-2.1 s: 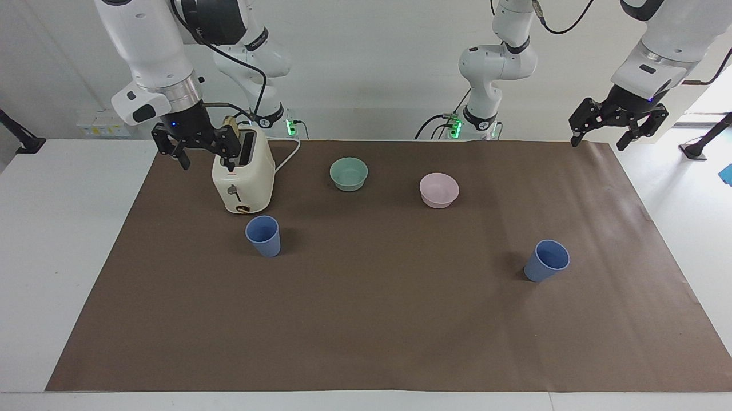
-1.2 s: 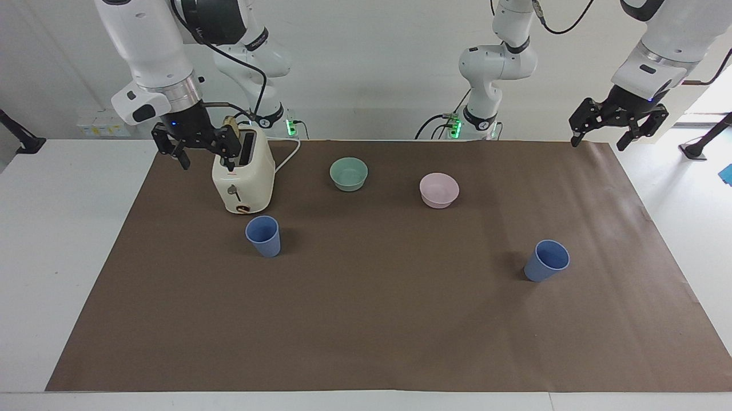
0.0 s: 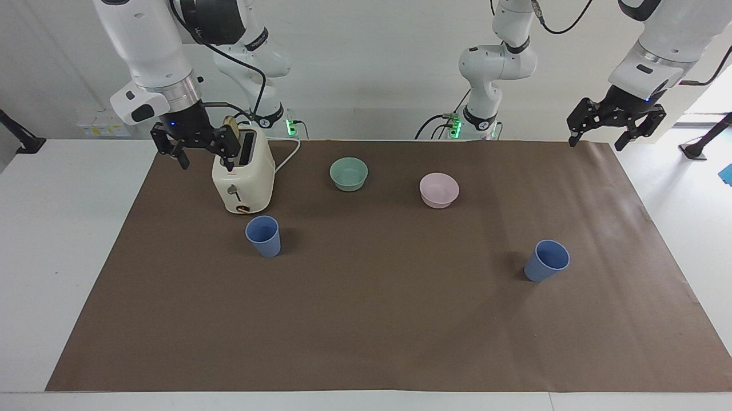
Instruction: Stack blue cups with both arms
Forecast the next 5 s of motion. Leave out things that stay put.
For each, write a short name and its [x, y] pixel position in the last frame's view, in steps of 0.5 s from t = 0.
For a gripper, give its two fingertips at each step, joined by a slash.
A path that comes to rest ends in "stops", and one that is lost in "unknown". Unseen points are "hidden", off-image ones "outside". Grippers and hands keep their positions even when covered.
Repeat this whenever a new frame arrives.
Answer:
blue cup: [547, 260] [547, 260] [547, 260] [547, 260] [547, 260] [547, 260] [547, 260] [547, 260] [545, 258] [515, 250] [445, 239]
robot's left gripper: [575, 144]/[618, 147] [577, 146]/[621, 149] [579, 158]/[623, 162] [571, 181]/[614, 184] [560, 205]/[598, 207] [555, 231]/[592, 232] [557, 257]/[592, 257] [551, 261]/[578, 261] [558, 260]/[561, 260] [541, 251]/[542, 251] [454, 241]/[455, 241]

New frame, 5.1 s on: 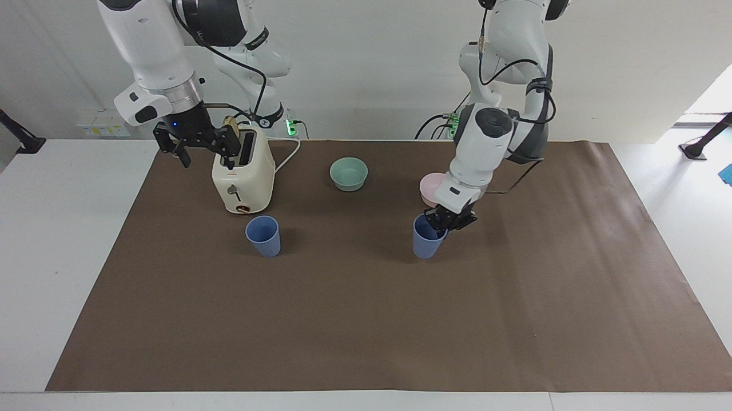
blue cup: [429, 236] [389, 228] stops
blue cup: [263, 235] [263, 235] [263, 235] [263, 235] [263, 235] [270, 232] [308, 218] [370, 202] [396, 206] [396, 212] [396, 212]
robot's left gripper: [439, 238]/[441, 238] [401, 229]/[402, 229] [398, 232]/[421, 232] [449, 218]/[483, 220] [528, 187]/[568, 190] [562, 159]/[604, 162] [564, 152]/[606, 154] [563, 150]/[604, 153] [568, 150]/[609, 152] stops
robot's right gripper: [190, 164]/[230, 167] [186, 165]/[226, 168] [191, 175]/[230, 177] [217, 213]/[252, 215] [235, 232]/[260, 233] [251, 235]/[253, 235] [282, 217]/[284, 217] [354, 192]/[356, 192] [380, 203]/[381, 203] [380, 209]/[382, 209] [383, 202]/[385, 202]

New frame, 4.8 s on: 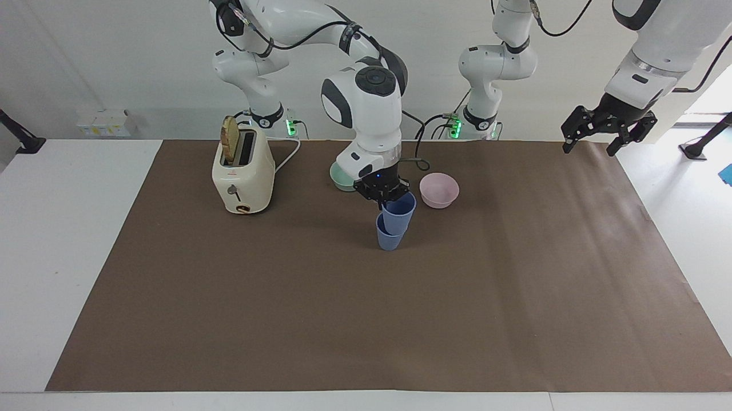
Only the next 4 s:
robot's right gripper: [381, 208]/[383, 208] [381, 202]/[383, 202] [370, 211]/[371, 212] [373, 214]/[375, 215] [361, 210]/[388, 214] [289, 182]/[329, 184] [208, 154]/[252, 155] [195, 151]/[237, 152] [194, 150]/[236, 151]

